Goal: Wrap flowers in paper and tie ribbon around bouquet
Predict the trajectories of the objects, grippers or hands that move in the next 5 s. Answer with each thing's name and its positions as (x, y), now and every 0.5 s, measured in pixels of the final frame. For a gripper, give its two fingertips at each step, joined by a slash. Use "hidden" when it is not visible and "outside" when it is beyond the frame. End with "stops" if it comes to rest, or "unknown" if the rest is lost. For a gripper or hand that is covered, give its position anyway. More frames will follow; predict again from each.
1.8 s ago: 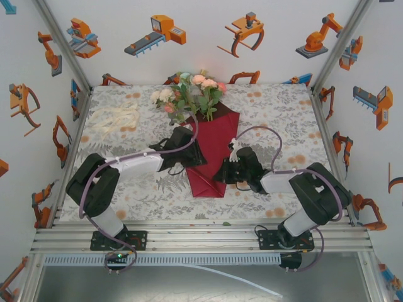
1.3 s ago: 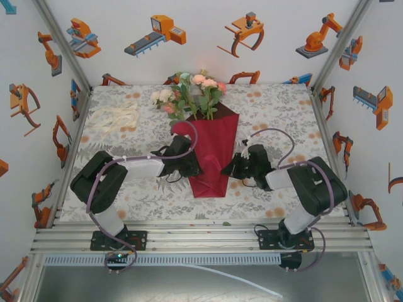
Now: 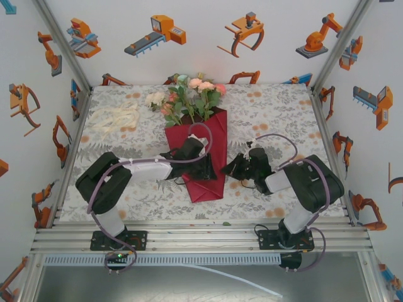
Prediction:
robot's right gripper: (227, 162)/(228, 162) (229, 145)/(230, 146) (231, 133)/(232, 134) (232, 118)/(233, 119) (238, 115)/(239, 116) (227, 168)/(227, 168) (229, 162)/(229, 162) (232, 151)/(232, 151) (234, 138)/(234, 138) (236, 127)/(236, 127) (237, 118)/(237, 118)

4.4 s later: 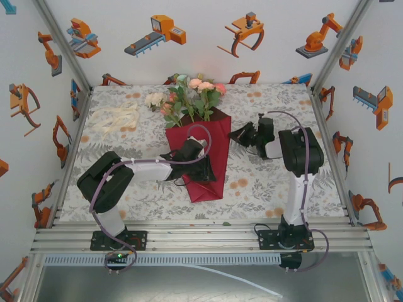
cream ribbon: (115, 119) (115, 119) (115, 119) (115, 119) (115, 119) (115, 119) (115, 119) (121, 113) (127, 107) (152, 116) (168, 124)
robot's left gripper: (209, 170)/(215, 170) (208, 170)/(214, 169) (206, 169)/(212, 169) (203, 167)/(211, 166) (197, 154)/(206, 153) (159, 126)/(168, 123) (123, 93)/(133, 90) (131, 99)/(132, 99) (126, 71)/(126, 71) (139, 62)/(139, 62) (165, 75)/(165, 75)
robot's right gripper: (237, 129)/(237, 129) (237, 120)/(237, 120) (242, 112)/(242, 112) (240, 117)/(240, 117) (225, 148)/(227, 149) (222, 147)/(229, 148) (228, 139)/(242, 140) (229, 134)/(243, 135) (231, 131)/(244, 131) (222, 122)/(235, 117) (181, 134)/(189, 123)

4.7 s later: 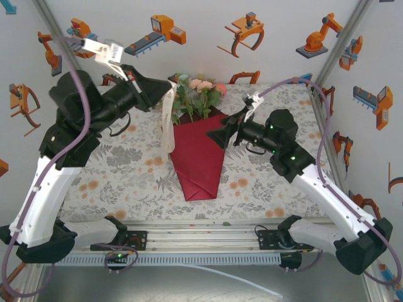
cream ribbon: (167, 123) (170, 125) (172, 126) (177, 131) (188, 147) (200, 163) (209, 177) (210, 180) (210, 184) (206, 186) (194, 187)
robot's left gripper: (160, 70)/(160, 70) (162, 75)/(162, 75) (144, 73)/(144, 73) (144, 86)/(144, 86) (163, 133)/(176, 131) (142, 137)/(152, 134) (152, 140)/(162, 139) (158, 143)/(158, 143) (74, 136)/(74, 136) (82, 152)/(82, 152) (80, 138)/(82, 133)
robot's right gripper: (211, 120)/(223, 111) (175, 138)/(181, 130) (174, 140)/(174, 140) (238, 99)/(238, 99) (266, 152)/(266, 152) (265, 155)/(265, 155) (265, 155)/(265, 155) (268, 154)/(268, 154) (345, 162)/(345, 162) (324, 157)/(324, 157) (261, 165)/(261, 165)

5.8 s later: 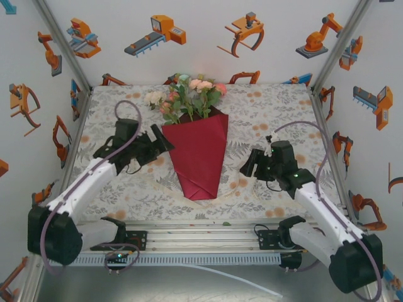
flower bouquet in red wrapping paper: (195, 135) (196, 135) (196, 135) (195, 137) (194, 142) (194, 145) stops
cream ribbon: (198, 191) (198, 191) (198, 191) (198, 191) (198, 191) (198, 191) (198, 190) (198, 188) (200, 184) (202, 182) (208, 179)
robot's left gripper: (150, 147)/(165, 137) (166, 154)/(177, 149) (174, 154)/(179, 151) (176, 149)/(176, 149) (171, 153)/(172, 153) (163, 163)/(172, 157) (150, 152)/(162, 147) (147, 149)/(160, 146) (121, 155)/(134, 145) (121, 155)/(131, 149) (127, 146)/(127, 146)
robot's right gripper: (246, 160)/(258, 163) (229, 155)/(239, 160) (220, 154)/(228, 158) (221, 153)/(222, 153) (216, 160)/(217, 161) (223, 162)/(230, 164) (261, 158)/(272, 165) (260, 178)/(270, 182) (267, 168)/(267, 168) (274, 159)/(274, 159) (280, 153)/(280, 153)

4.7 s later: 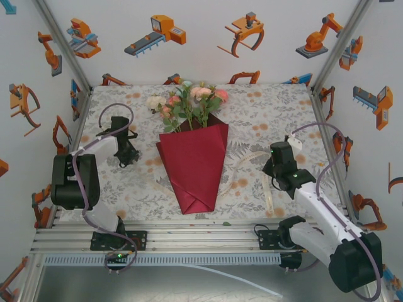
cream ribbon: (203, 182) (211, 177) (213, 167) (215, 159) (214, 153) (214, 150) (213, 149) (210, 150) (194, 155) (181, 160) (173, 162)
robot's left gripper: (125, 155)/(130, 152) (127, 138)/(127, 138) (125, 135)/(125, 135) (130, 131)/(130, 131) (131, 139)/(139, 134) (121, 127)/(133, 122) (133, 114)/(136, 112) (129, 113)/(129, 113) (127, 137)/(127, 137) (131, 157)/(131, 157) (137, 165)/(137, 165)
robot's right gripper: (275, 158)/(275, 158) (282, 142)/(282, 142) (288, 126)/(288, 126) (293, 113)/(293, 113) (305, 98)/(305, 98) (299, 98)/(299, 98) (297, 101)/(297, 101) (302, 96)/(302, 96) (238, 100)/(238, 100) (145, 124)/(159, 124) (176, 113)/(191, 112)

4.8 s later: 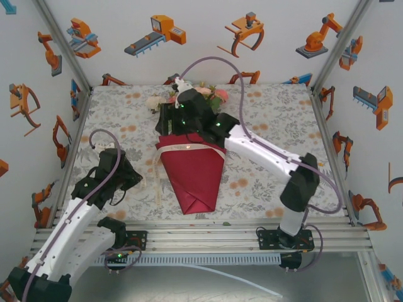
cream ribbon: (173, 162) (173, 162) (176, 160) (180, 160) (180, 160) (180, 160) (179, 157) (180, 153) (181, 150) stops
robot's left gripper: (132, 167)/(132, 167) (138, 141)/(138, 141) (166, 130)/(166, 130) (205, 136)/(218, 138) (142, 135)/(156, 134) (150, 156)/(159, 156) (153, 149)/(153, 149) (137, 131)/(139, 132) (129, 132)/(132, 133) (175, 126)/(182, 130) (181, 129)/(186, 137)
robot's right gripper: (160, 116)/(174, 114) (193, 118)/(208, 117) (200, 129)/(215, 128) (247, 132)/(263, 135) (202, 139)/(216, 138) (198, 145)/(204, 145) (201, 142)/(201, 142) (201, 140)/(201, 140) (196, 115)/(196, 115) (205, 121)/(214, 121) (192, 118)/(200, 117)

